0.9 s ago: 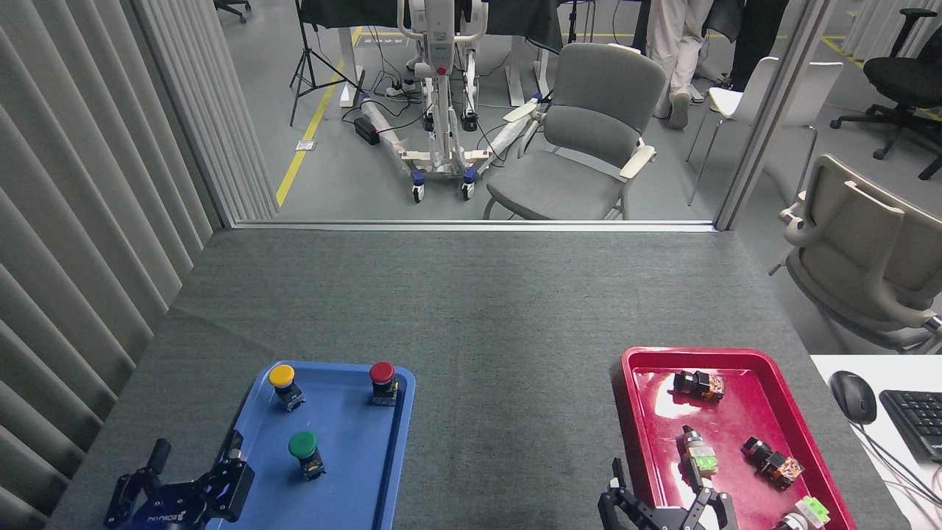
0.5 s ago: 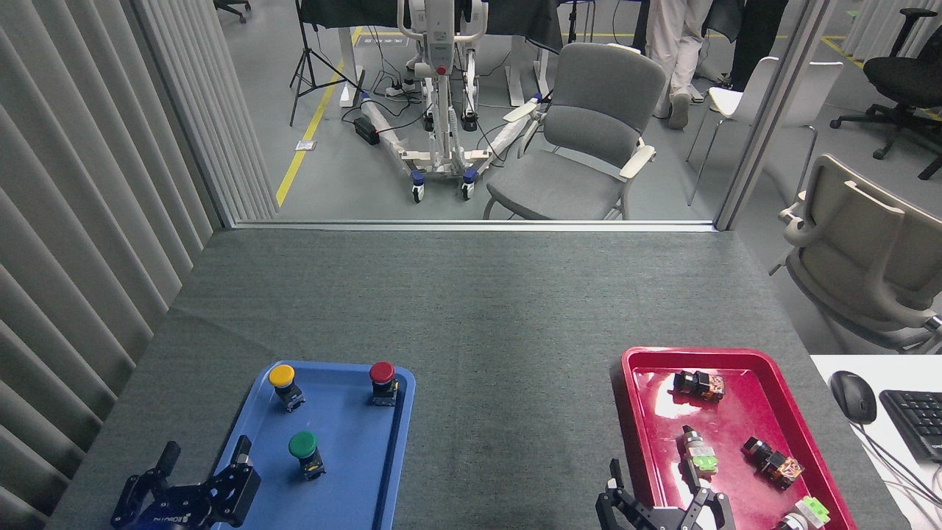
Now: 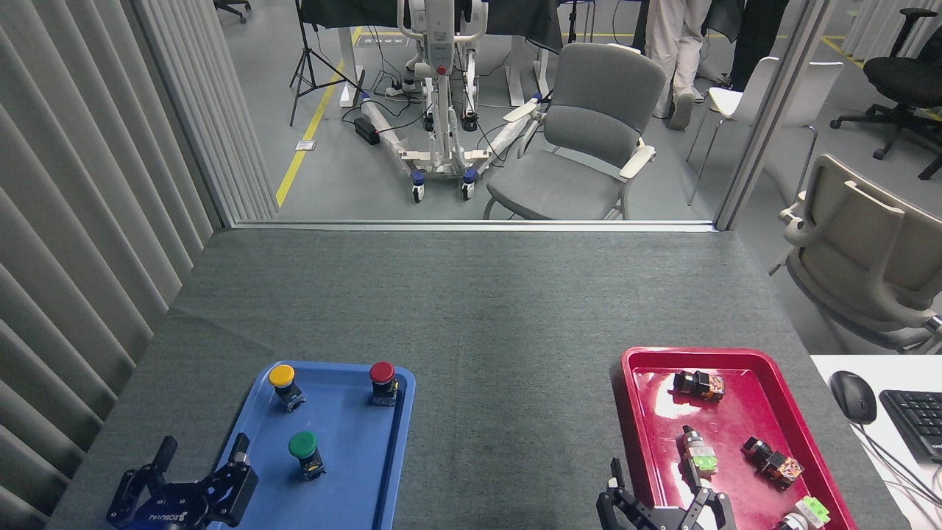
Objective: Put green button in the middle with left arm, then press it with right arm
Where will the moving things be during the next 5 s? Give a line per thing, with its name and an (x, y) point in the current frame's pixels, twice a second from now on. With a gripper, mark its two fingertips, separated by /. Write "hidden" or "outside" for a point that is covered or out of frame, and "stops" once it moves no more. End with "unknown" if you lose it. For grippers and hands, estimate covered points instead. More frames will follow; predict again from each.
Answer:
green push button: (306, 455) (306, 455) (306, 455) (306, 455) (306, 455) (306, 455) (306, 455) (297, 454) (422, 422) (508, 448) (516, 454)
left gripper: (169, 439)/(241, 436) (183, 438)/(253, 438) (183, 444)/(252, 442) (181, 447)/(250, 445) (237, 464)/(309, 455) (271, 468)/(340, 457) (272, 460)/(333, 449) (280, 450)/(313, 445) (401, 419)/(442, 422) (490, 439)/(525, 448) (476, 427)/(522, 467)
right gripper: (615, 459)/(689, 459) (614, 459)/(689, 459) (614, 459)/(689, 459) (615, 458)/(689, 459) (614, 459)/(689, 459) (614, 459)/(689, 459) (614, 459)/(689, 459) (614, 459)/(689, 459) (614, 459)/(689, 459) (614, 459)/(689, 459) (593, 450)/(661, 450)

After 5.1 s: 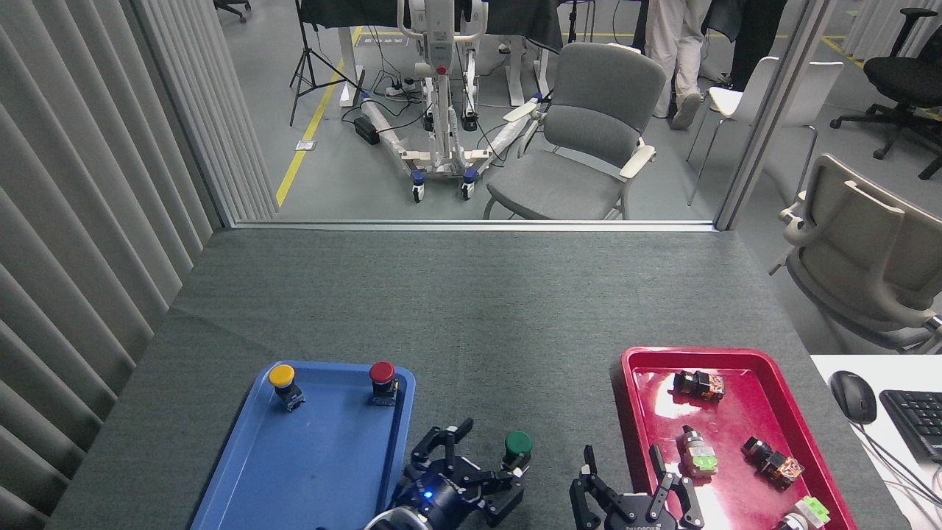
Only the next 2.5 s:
left gripper: (469, 423)/(520, 471) (240, 443)/(313, 455) (186, 458)/(260, 456) (166, 467)/(240, 459) (158, 471)/(233, 461) (158, 472)/(233, 462)
right gripper: (587, 448)/(653, 448) (546, 431)/(560, 431) (527, 437)/(531, 437) (527, 422)/(559, 419) (578, 444)/(642, 445) (606, 467)/(681, 472)

